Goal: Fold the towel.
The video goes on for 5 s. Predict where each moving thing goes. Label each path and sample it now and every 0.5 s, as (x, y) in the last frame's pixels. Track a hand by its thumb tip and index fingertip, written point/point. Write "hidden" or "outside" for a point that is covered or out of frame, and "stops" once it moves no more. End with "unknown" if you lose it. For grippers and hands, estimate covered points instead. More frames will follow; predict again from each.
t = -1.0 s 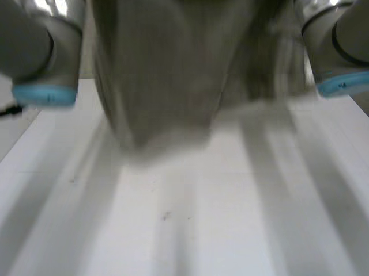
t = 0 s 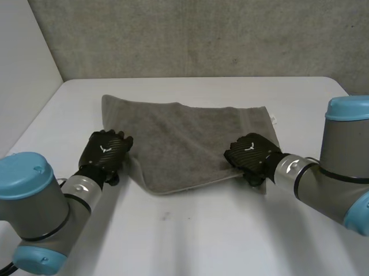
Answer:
gray towel: (184, 144) (184, 142) (184, 135) (190, 145) (201, 153) (191, 138) (194, 142) (198, 141) (204, 151) (210, 166) (212, 166)
left black-gloved robot hand: (116, 180)/(130, 142) (100, 173)/(118, 135) (91, 153)/(106, 122) (76, 147)/(93, 114) (110, 140)/(121, 114) (104, 152)/(116, 123) (94, 162)/(107, 130) (92, 168)/(105, 134) (103, 158)/(115, 129) (117, 145)/(127, 122) (123, 142)/(137, 111)
right black-gloved robot hand: (251, 181)/(228, 158) (258, 175)/(241, 155) (269, 160)/(252, 139) (301, 151)/(277, 126) (287, 136)/(272, 117) (270, 155)/(248, 137) (272, 180)/(260, 157) (295, 174)/(292, 156) (299, 163)/(293, 147) (299, 153)/(285, 138) (293, 139)/(278, 119)

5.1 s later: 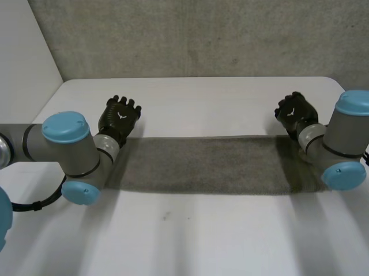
gray towel: (212, 166) (214, 165) (215, 165) (215, 166) (228, 169) (241, 172) (205, 172) (197, 174) (196, 175) (190, 177) (184, 180)
left black-gloved robot hand: (124, 141)/(139, 108) (116, 147)/(131, 93) (115, 159)/(128, 103) (115, 163)/(128, 107) (115, 163)/(128, 106) (115, 163)/(127, 106) (113, 157)/(125, 98) (132, 163)/(147, 108) (155, 174)/(169, 123) (157, 169)/(168, 114) (158, 165)/(167, 105)
right black-gloved robot hand: (292, 136)/(277, 114) (318, 150)/(301, 105) (331, 142)/(313, 100) (330, 179)/(311, 143) (337, 155)/(320, 125) (345, 132)/(330, 108) (184, 167)/(158, 135) (210, 190)/(183, 152) (248, 202)/(230, 163) (231, 188)/(214, 142) (215, 173)/(198, 120)

